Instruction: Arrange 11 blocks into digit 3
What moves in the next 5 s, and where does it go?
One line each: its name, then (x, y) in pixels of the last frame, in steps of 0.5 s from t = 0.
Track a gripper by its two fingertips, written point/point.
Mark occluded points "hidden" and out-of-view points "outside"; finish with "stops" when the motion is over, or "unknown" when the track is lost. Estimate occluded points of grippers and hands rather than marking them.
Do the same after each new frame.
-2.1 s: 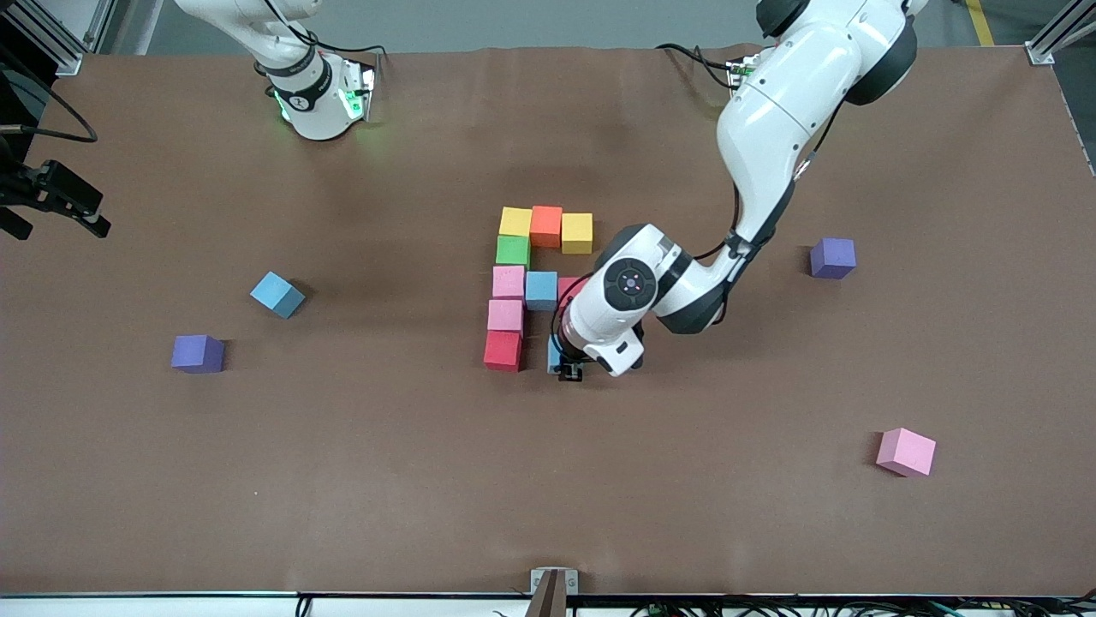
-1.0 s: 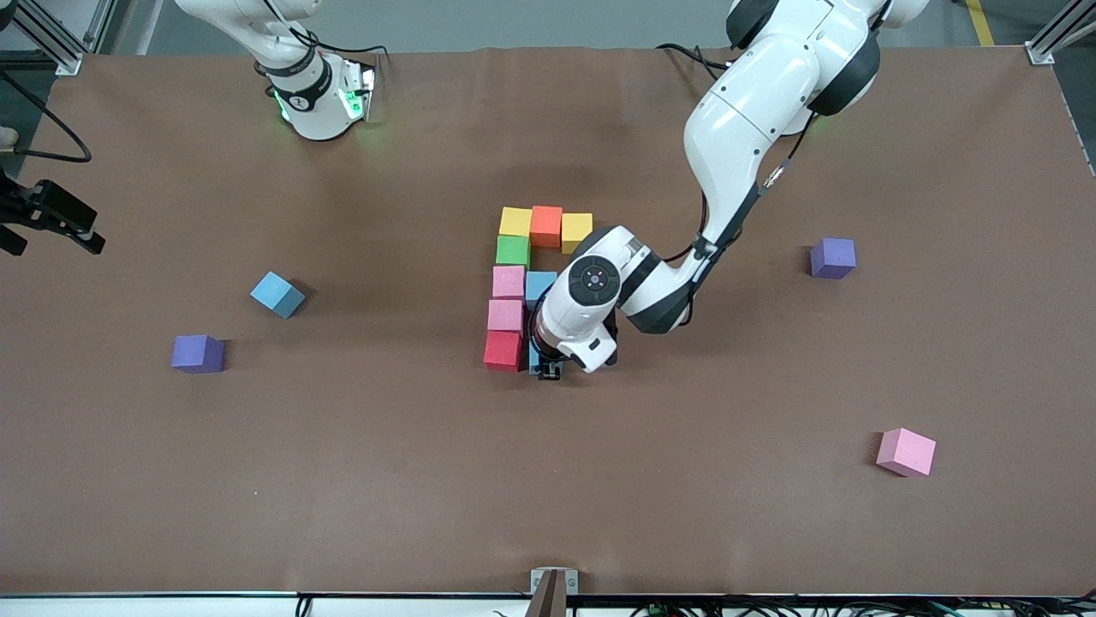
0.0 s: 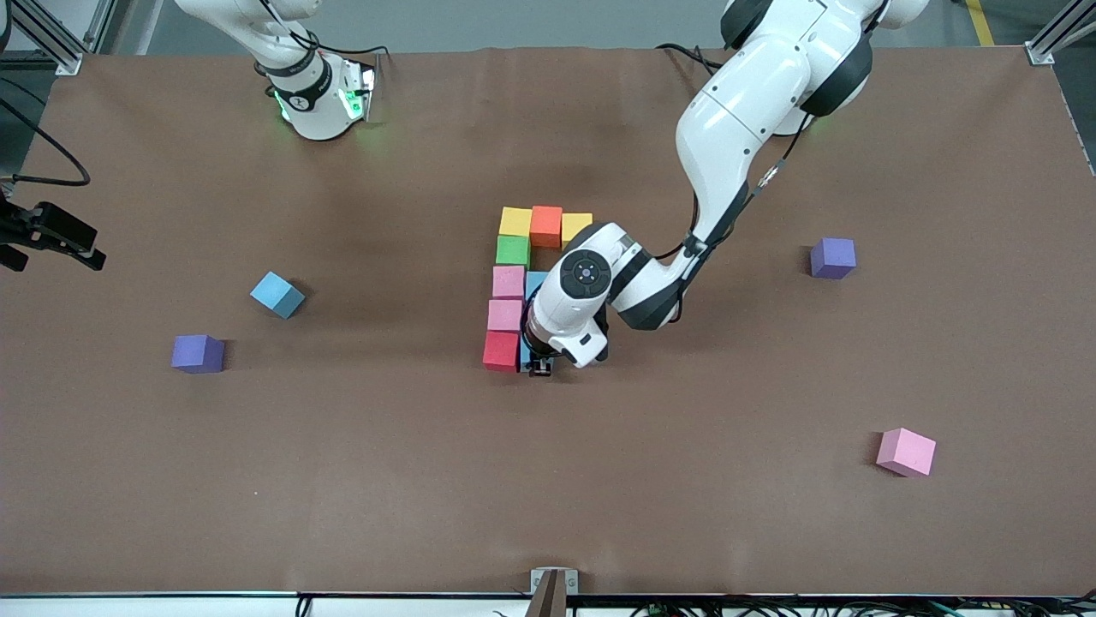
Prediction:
pink block: (906, 452) (906, 452) (906, 452) (906, 452) (906, 452) (906, 452) (906, 452) (906, 452) (905, 452) (894, 453) (847, 447)
robot's left gripper: (542, 356)/(541, 332) (543, 359)/(542, 335) (542, 365)/(541, 323) (547, 365)/(553, 319) (684, 406)/(706, 359) (833, 416)/(875, 387) (878, 430)/(932, 438) (896, 438)/(949, 461) (898, 433)/(949, 455) (899, 438)/(930, 451) (853, 438)/(880, 440)

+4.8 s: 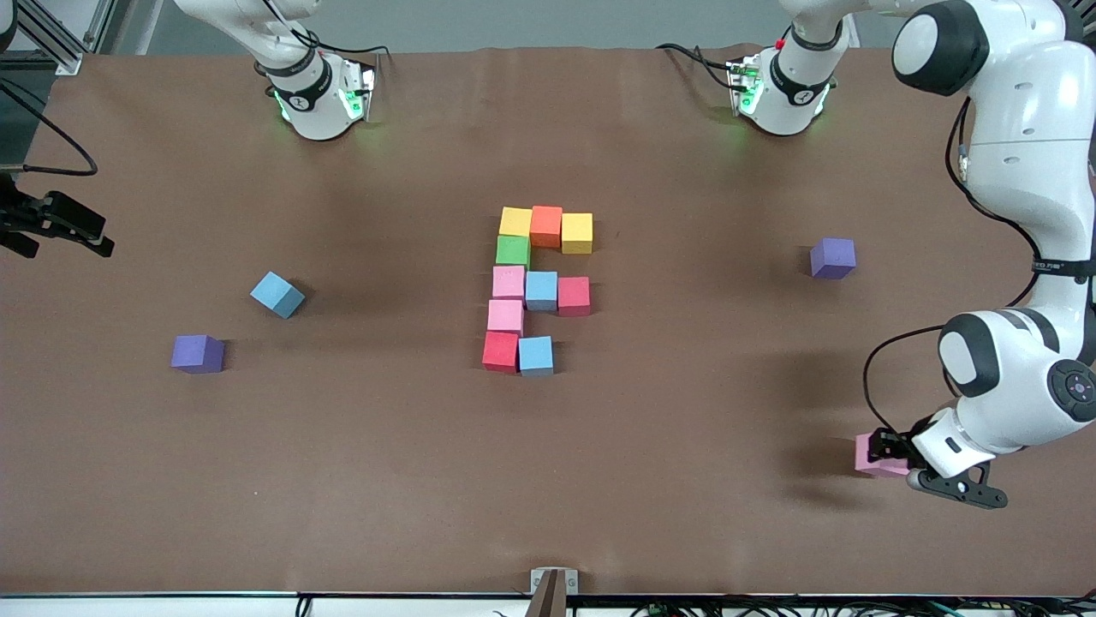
pink block: (882, 454) (777, 431) (656, 394) (611, 373) (593, 360) (582, 352) (577, 348) stops
robot's left gripper: (880, 443)/(908, 450) (781, 430)/(804, 420) (665, 400)/(679, 378) (627, 375)/(630, 349) (608, 357)/(606, 333) (600, 349)/(596, 324) (593, 343)/(590, 319) (593, 344)/(591, 320) stops

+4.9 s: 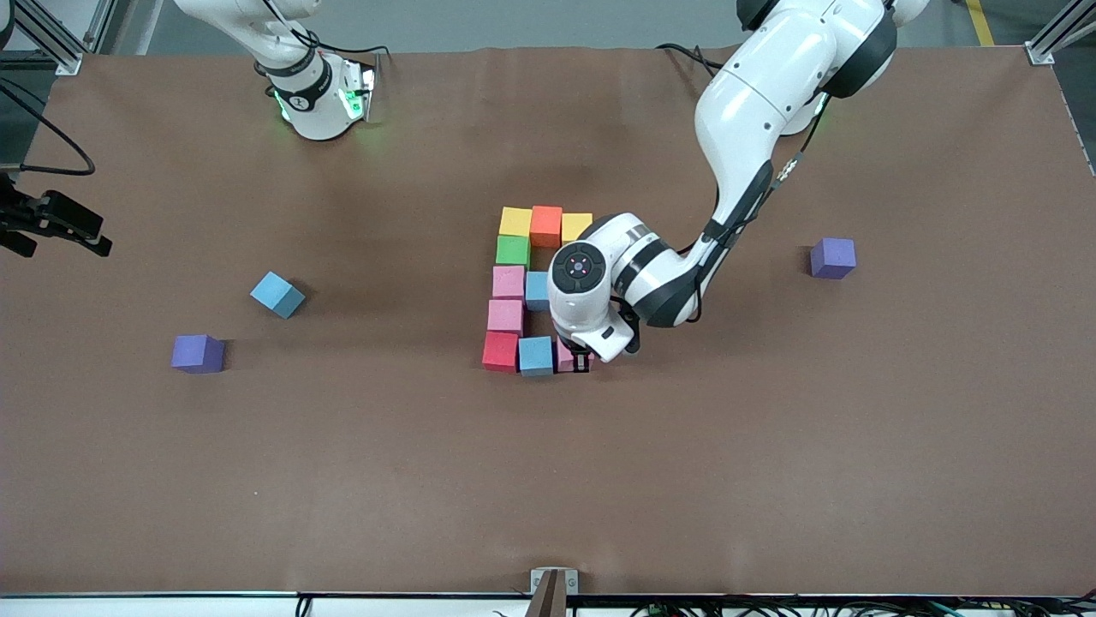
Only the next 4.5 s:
robot's left gripper: (590, 351)/(589, 326) (589, 351)/(588, 327) (586, 352)/(585, 328) (586, 357)/(585, 325) (578, 365)/(579, 321) (576, 338)/(593, 290) (699, 362)/(749, 327) (838, 323)/(905, 300) (922, 217)/(998, 210) (901, 165)/(977, 160)

